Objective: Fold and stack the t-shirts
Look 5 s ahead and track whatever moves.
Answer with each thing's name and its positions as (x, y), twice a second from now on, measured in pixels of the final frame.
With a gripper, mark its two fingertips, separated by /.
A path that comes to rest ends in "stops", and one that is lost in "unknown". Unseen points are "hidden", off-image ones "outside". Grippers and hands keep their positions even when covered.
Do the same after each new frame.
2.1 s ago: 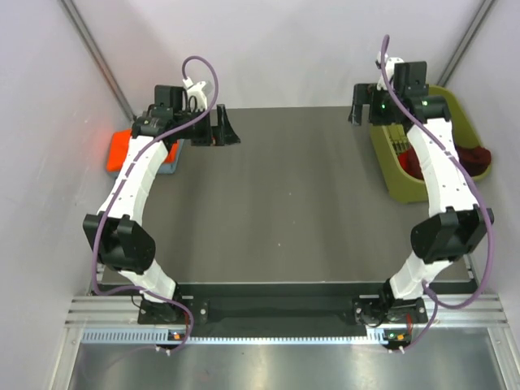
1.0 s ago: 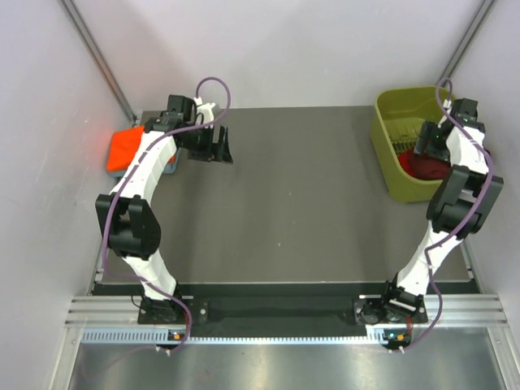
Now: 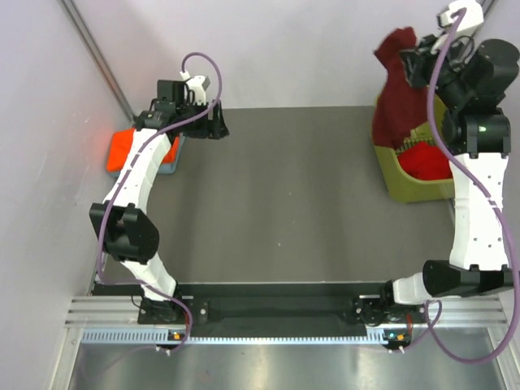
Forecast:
dark red t-shirt: (401, 91) (356, 133) (317, 182) (301, 203) (301, 203) (274, 185) (232, 161) (259, 176) (290, 191) (287, 190) (286, 189)
robot's left gripper: (208, 131)/(229, 133) (202, 145)/(223, 145) (209, 165)/(227, 165) (228, 197)/(240, 194) (249, 194)/(254, 193) (225, 155)/(225, 155) (214, 109)/(214, 109) (313, 166)/(313, 166) (288, 155)/(305, 173) (239, 149)/(258, 161) (238, 148)/(258, 159)
robot's right gripper: (403, 51)/(406, 50) (325, 72)/(328, 69) (306, 162)/(324, 148) (294, 157)/(310, 145) (290, 156)/(306, 142) (312, 134)/(332, 122) (316, 115)/(337, 104) (352, 111)/(377, 104) (357, 125)/(379, 122) (331, 192)/(346, 195) (321, 183)/(330, 185)

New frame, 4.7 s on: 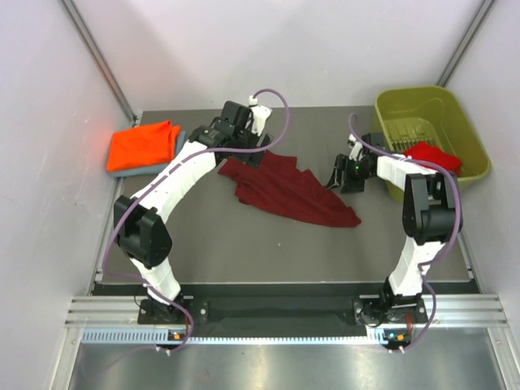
dark red t-shirt: (286, 189) (286, 189) (287, 187) (282, 167) (284, 182) (286, 193) (286, 193) (286, 193) (286, 193) (287, 192) (292, 190)
robot's left gripper: (240, 149)/(260, 161) (232, 141)/(253, 152) (226, 134)/(248, 144) (223, 135)/(245, 143) (218, 135)/(240, 142) (218, 134)/(240, 140) (218, 134)/(240, 140) (218, 134)/(240, 140) (212, 131)/(235, 136) (211, 131)/(234, 136) (206, 134)/(228, 138)
robot's right gripper: (327, 188)/(341, 191) (322, 185)/(327, 186) (324, 172)/(324, 172) (320, 114)/(320, 114) (315, 186)/(325, 181) (348, 210)/(356, 217) (345, 200)/(353, 207) (345, 203)/(355, 208) (340, 209)/(351, 212) (343, 204)/(347, 206) (347, 163)/(347, 163)

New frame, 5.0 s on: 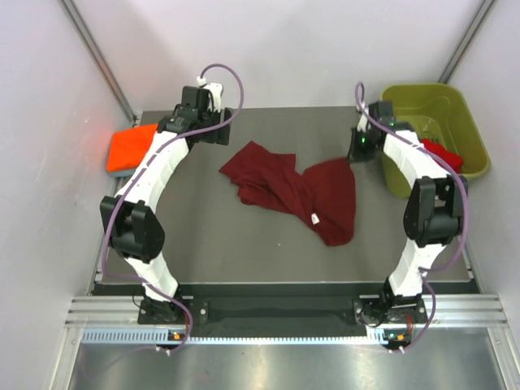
dark red t-shirt: (292, 190) (292, 179) (292, 172) (292, 172) (293, 164) (295, 148) (299, 167) (292, 176) stops
robot's left gripper: (206, 134)/(228, 138) (228, 136)/(245, 138) (238, 142)/(252, 144) (249, 141)/(256, 142) (250, 141)/(250, 141) (214, 64)/(214, 64) (193, 138)/(198, 139) (241, 137)/(246, 137) (261, 139)/(267, 139) (261, 147)/(269, 147) (258, 146)/(264, 147)
robot's right gripper: (347, 162)/(347, 162) (338, 116)/(339, 116) (338, 128)/(338, 128) (340, 130)/(341, 130) (343, 128)/(344, 128) (368, 78)/(368, 78) (375, 89)/(376, 89) (370, 107)/(370, 107) (375, 112)/(375, 111) (372, 113)/(372, 113) (369, 115)/(370, 115)

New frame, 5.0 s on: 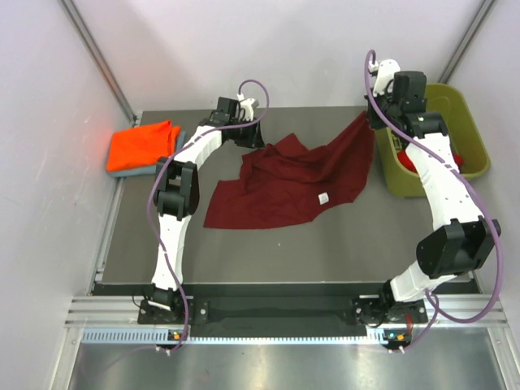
robot's left gripper: (257, 146)/(265, 147) (259, 149)/(259, 149) (233, 104)/(233, 104) (223, 141)/(233, 144) (240, 146)/(250, 148) (250, 154)/(258, 156) (255, 162)/(255, 162) (232, 171)/(238, 173) (237, 177)/(244, 179) (245, 179)/(253, 181) (261, 185)/(268, 188)
robot's right gripper: (369, 115)/(370, 115) (369, 114)/(369, 114) (373, 90)/(373, 90) (378, 95)/(378, 94) (373, 105)/(373, 104) (371, 106)/(372, 106) (370, 105)/(370, 105) (367, 97)/(367, 97) (362, 100)/(362, 100) stops

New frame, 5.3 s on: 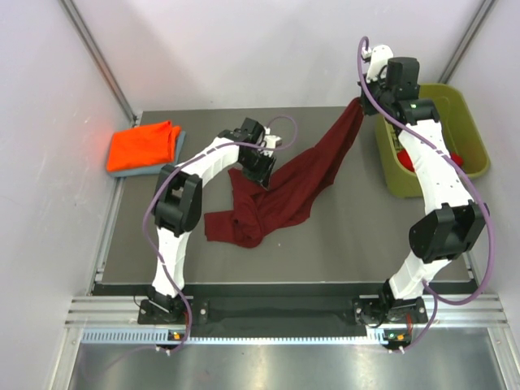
dark red t-shirt: (284, 184) (293, 167) (290, 140) (290, 145) (290, 157) stops
robot's left gripper: (262, 185)/(268, 188) (257, 154)/(257, 154) (232, 91)/(232, 92) (241, 146)/(241, 146) (232, 163)/(234, 165) (247, 147)/(253, 152) (253, 176)/(259, 182) (259, 178)/(265, 185) (256, 179)/(263, 188) (255, 180)/(259, 185) (256, 178)/(256, 178)
robot's right gripper: (361, 101)/(361, 101) (369, 90)/(369, 90) (386, 54)/(386, 54) (376, 77)/(377, 77) (352, 98)/(352, 97) stops

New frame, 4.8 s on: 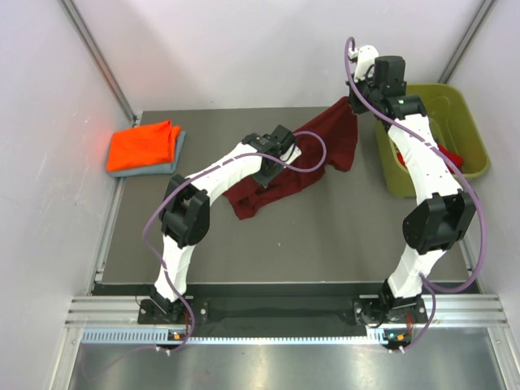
dark red t-shirt: (290, 158) (286, 156) (279, 154) (275, 156) (278, 151) (294, 135) (303, 160) (312, 184) (290, 199) (280, 183) (275, 175)
robot's left gripper: (258, 183)/(258, 183) (231, 146)/(231, 146) (220, 168)/(220, 168) (186, 169)/(186, 169) (195, 118)/(195, 118) (161, 93)/(161, 93) (110, 107)/(110, 107) (169, 105)/(169, 105) (205, 141)/(205, 141) (202, 113)/(202, 113) (196, 111)/(196, 111)
robot's right gripper: (350, 100)/(350, 100) (355, 96)/(356, 96) (362, 87)/(362, 87) (359, 90)/(359, 90) (365, 82)/(366, 82) (443, 66)/(444, 66) outside (490, 37)/(491, 37) (355, 92)/(356, 92) (352, 77)/(352, 77) (351, 78)/(352, 78)

